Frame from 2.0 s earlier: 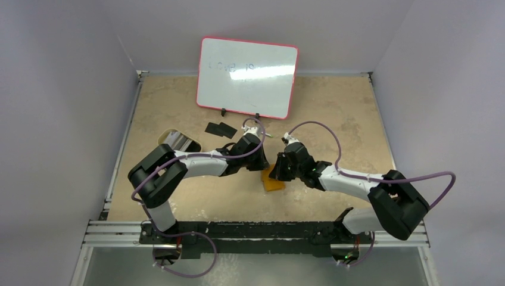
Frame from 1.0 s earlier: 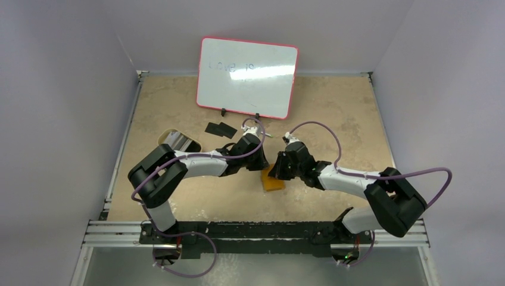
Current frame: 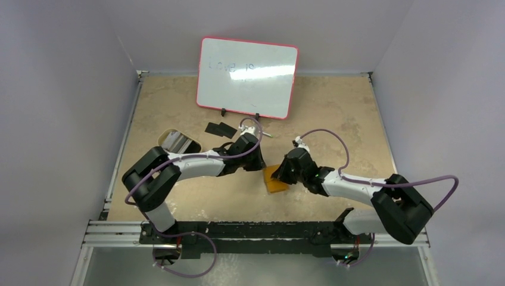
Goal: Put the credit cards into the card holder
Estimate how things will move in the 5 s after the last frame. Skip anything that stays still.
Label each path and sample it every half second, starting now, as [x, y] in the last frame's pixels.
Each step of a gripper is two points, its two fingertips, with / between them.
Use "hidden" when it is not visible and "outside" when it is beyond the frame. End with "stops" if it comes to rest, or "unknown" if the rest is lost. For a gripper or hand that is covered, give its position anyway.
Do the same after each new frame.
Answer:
orange leather card holder: [275, 179] [278, 180] [281, 182] [281, 182] stops
robot's left gripper: [264, 166]/[266, 166] [273, 174]/[274, 174] [272, 178]/[272, 178] [270, 178]/[271, 178] [268, 178]/[269, 178] [268, 179]/[269, 179] [265, 176]/[266, 176] [273, 167]/[274, 167] stops
robot's right gripper: [274, 175]/[274, 175] [276, 177]/[276, 177] [279, 179]/[280, 179] [279, 176]/[282, 176] [277, 177]/[280, 177] [278, 178]/[278, 178] [278, 175]/[278, 175] [280, 178]/[280, 178] [283, 179]/[283, 179] stops

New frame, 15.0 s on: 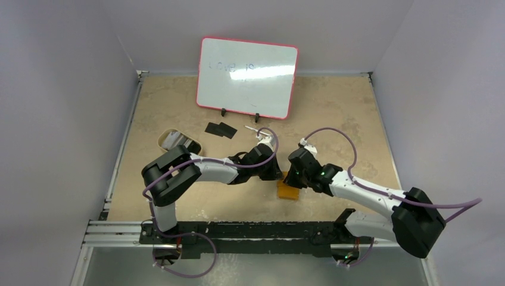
robot's left gripper: [282, 176]/[283, 176] [282, 176]/[283, 176] [282, 176]/[283, 176] [282, 175]/[283, 175] [277, 174]/[277, 174] [280, 175]/[280, 175] [281, 177]/[282, 177] [282, 178]/[282, 178] [282, 178]/[283, 178] [283, 179]/[284, 179] [284, 187]/[286, 187]

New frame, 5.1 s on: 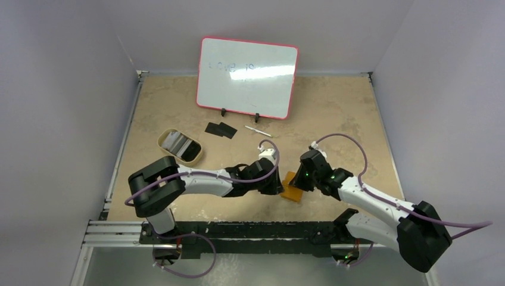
orange leather card holder: [294, 186] [294, 186] [289, 181] [279, 175] stops
robot's left gripper: [281, 189]/[284, 189] [278, 191]/[284, 191] [283, 188]/[284, 188] [266, 178]/[267, 178] stops
robot's right gripper: [290, 183]/[290, 183] [290, 183]/[290, 183] [289, 182]/[289, 182] [275, 170]/[275, 170] stops

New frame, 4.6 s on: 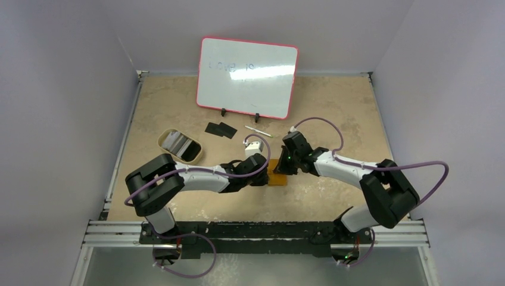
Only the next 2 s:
robot's left gripper: [267, 178]/[268, 178] [267, 178]/[268, 178] [268, 177]/[269, 177] [262, 166]/[271, 166] [229, 131]/[247, 129]
robot's right gripper: [275, 171]/[275, 171] [274, 171]/[274, 171] [277, 167]/[282, 168] [280, 151]/[298, 155] [306, 139]/[327, 145]

